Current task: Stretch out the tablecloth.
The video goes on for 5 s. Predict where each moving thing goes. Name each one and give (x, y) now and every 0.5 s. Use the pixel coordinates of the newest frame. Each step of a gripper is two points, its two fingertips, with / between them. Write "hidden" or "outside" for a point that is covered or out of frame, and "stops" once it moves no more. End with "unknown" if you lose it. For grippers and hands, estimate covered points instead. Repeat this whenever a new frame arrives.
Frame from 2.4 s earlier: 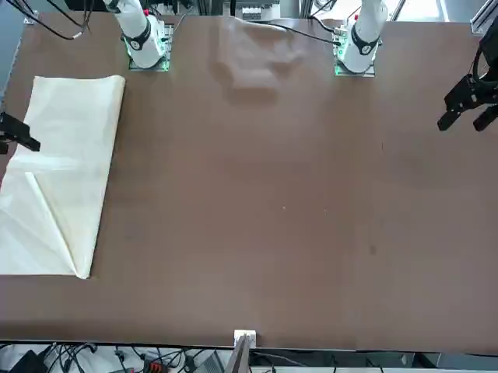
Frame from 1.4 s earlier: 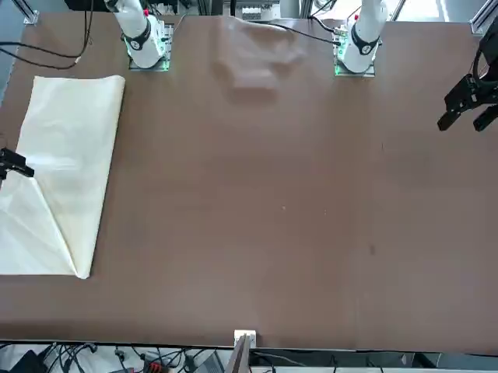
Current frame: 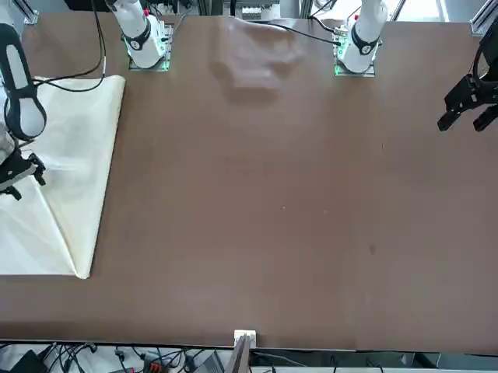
cream tablecloth: (58, 180) (58, 180) (58, 180) (58, 180) (58, 180) (59, 181) (59, 181) (60, 182) (63, 183) (68, 184) (73, 184)
left gripper: (43, 184)/(19, 198) (46, 183)/(23, 197) (51, 183)/(29, 197) (45, 190)/(30, 199) (39, 196)/(32, 200) (52, 201)/(47, 205) (65, 207)/(61, 210) (78, 212)/(76, 214) (105, 220)/(103, 223) (124, 229)/(122, 231) (135, 238)/(134, 240)

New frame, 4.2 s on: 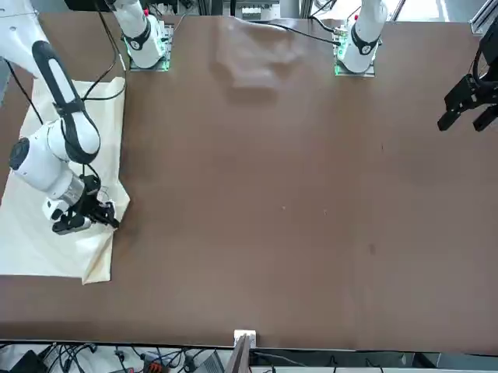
cream tablecloth: (65, 184) (71, 184) (76, 184) (81, 184) (87, 184) (91, 183) (94, 183) (96, 184) (98, 184) (101, 184) (106, 183)
left gripper: (118, 225)/(117, 227) (130, 234)/(128, 236) (141, 243)/(139, 245) (150, 251)/(148, 253) (157, 255)/(155, 258) (160, 259)/(160, 262) (166, 260)/(165, 264) (171, 261)/(171, 264) (176, 262)/(175, 265) (177, 265)/(176, 269) (177, 270)/(175, 274)

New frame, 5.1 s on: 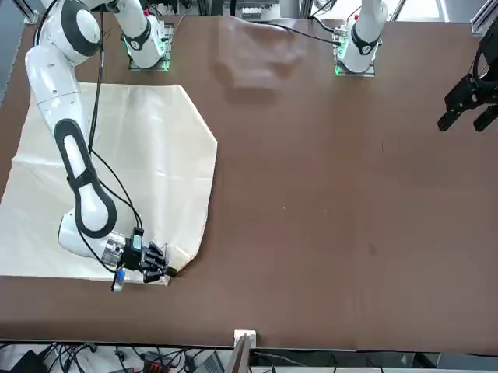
left gripper: (177, 271)/(175, 275) (175, 272)/(174, 278) (175, 265)/(175, 281) (174, 262)/(175, 279) (175, 255)/(174, 260) (174, 218)/(174, 223) (182, 175)/(184, 187) (193, 150)/(193, 165) (199, 135)/(195, 155) (208, 123)/(196, 149) (209, 120)/(195, 139)

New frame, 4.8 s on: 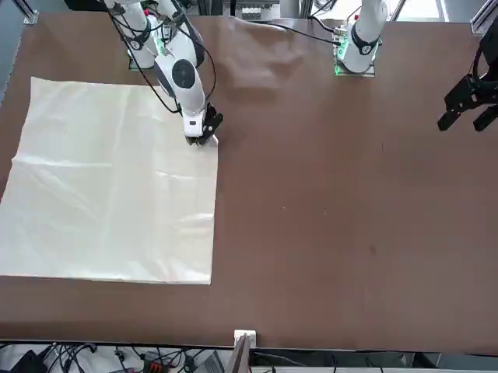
left gripper: (209, 121)/(196, 143) (209, 119)/(195, 135) (206, 121)/(192, 135) (202, 126)/(194, 134) (200, 129)/(196, 133) (198, 128)/(195, 131) (193, 133)/(191, 136) (188, 140)/(186, 143) (184, 145)/(182, 147) (182, 148)/(180, 150) (180, 150)/(178, 153)

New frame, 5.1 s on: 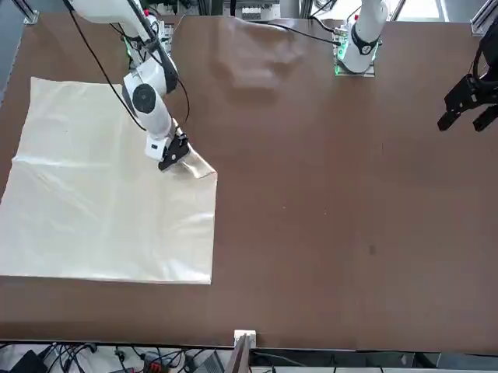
left gripper: (180, 151)/(177, 153) (175, 154)/(173, 156) (177, 148)/(170, 158) (184, 140)/(175, 153) (196, 130)/(188, 141) (205, 122)/(198, 132) (201, 122)/(195, 132) (198, 123)/(192, 132) (195, 126)/(188, 135) (190, 131)/(183, 140) (189, 136)/(181, 146)

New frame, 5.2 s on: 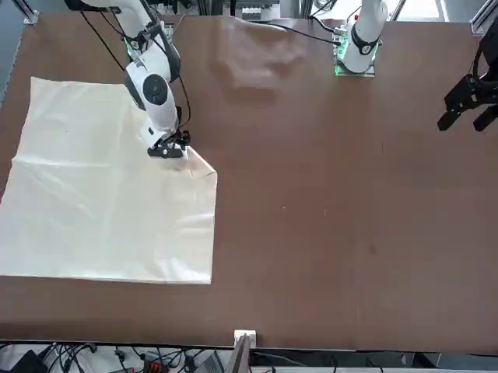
left gripper: (189, 138)/(181, 148) (195, 143)/(186, 154) (197, 148)/(188, 159) (197, 153)/(188, 164) (195, 160)/(189, 167) (192, 166)/(189, 169) (193, 165)/(191, 167) (197, 159)/(194, 162) (203, 151)/(201, 153) (208, 144)/(206, 146) (209, 139)/(207, 141)

